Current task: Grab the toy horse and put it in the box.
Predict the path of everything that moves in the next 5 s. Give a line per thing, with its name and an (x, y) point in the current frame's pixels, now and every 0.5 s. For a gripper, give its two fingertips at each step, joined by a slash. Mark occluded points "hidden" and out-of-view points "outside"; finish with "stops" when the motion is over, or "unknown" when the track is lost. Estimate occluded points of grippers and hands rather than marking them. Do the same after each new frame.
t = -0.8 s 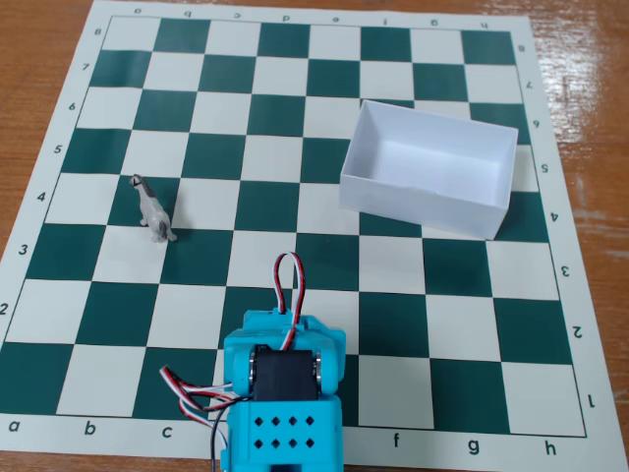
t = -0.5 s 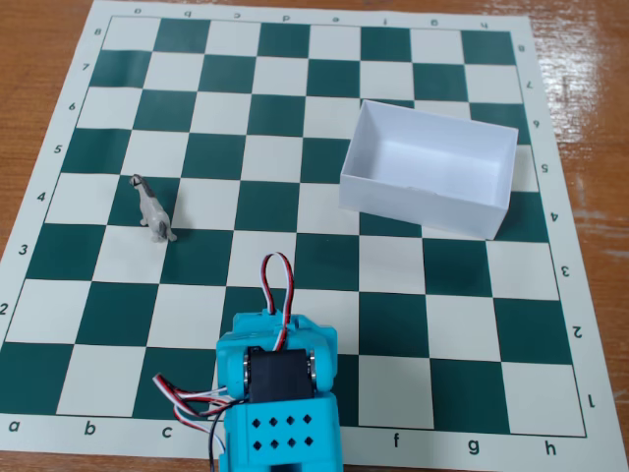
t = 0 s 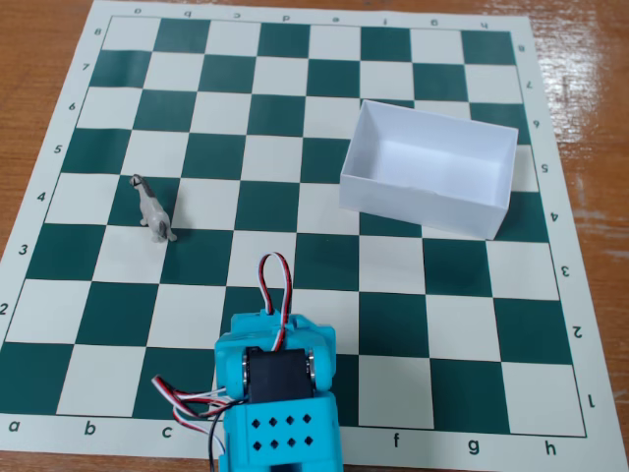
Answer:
gray and white toy horse: (153, 210) (153, 210) (153, 210) (153, 210) (153, 210) (153, 210) (162, 206) (202, 178) (295, 146) (384, 120) (426, 119)
gripper: outside (272, 470)/(327, 462) (218, 326)/(271, 308) (199, 271)/(250, 255) (184, 226)/(233, 212) (172, 201)/(220, 188) (170, 197)/(200, 189) (186, 186)/(190, 184) (251, 129)/(256, 129) (381, 128)/(386, 129) (411, 129)/(416, 131)

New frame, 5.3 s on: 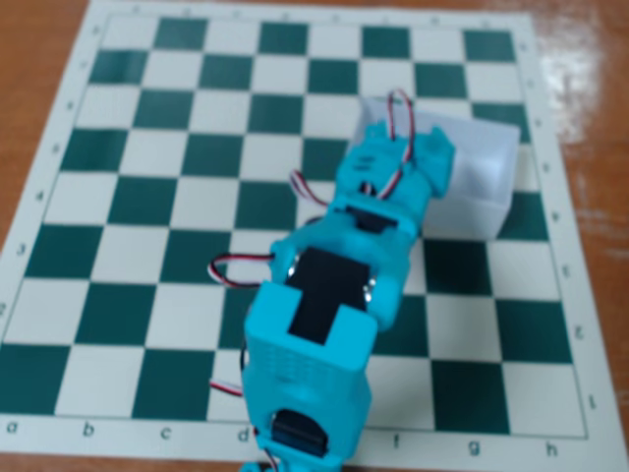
gripper: (412, 128)/(444, 136) (373, 184)/(420, 196) (302, 374)/(355, 384) outside outside stops

